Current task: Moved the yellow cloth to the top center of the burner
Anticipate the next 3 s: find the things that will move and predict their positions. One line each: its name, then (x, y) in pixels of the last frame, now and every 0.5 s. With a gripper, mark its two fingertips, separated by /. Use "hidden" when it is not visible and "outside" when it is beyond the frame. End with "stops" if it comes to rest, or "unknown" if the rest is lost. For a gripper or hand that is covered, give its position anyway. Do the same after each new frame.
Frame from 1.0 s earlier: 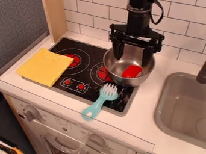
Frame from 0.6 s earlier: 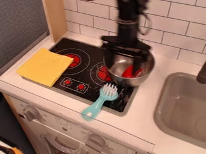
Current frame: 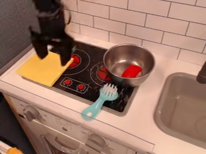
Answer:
yellow cloth: (45, 67) (45, 67) (45, 67) (47, 65) (57, 57) (71, 48) (73, 48)
black robot gripper: (42, 58)/(64, 65) (33, 66)/(52, 73) (30, 64)/(47, 71) (35, 65)/(51, 71) (46, 56)/(62, 62) (62, 47)/(78, 52) (63, 47)/(80, 52)

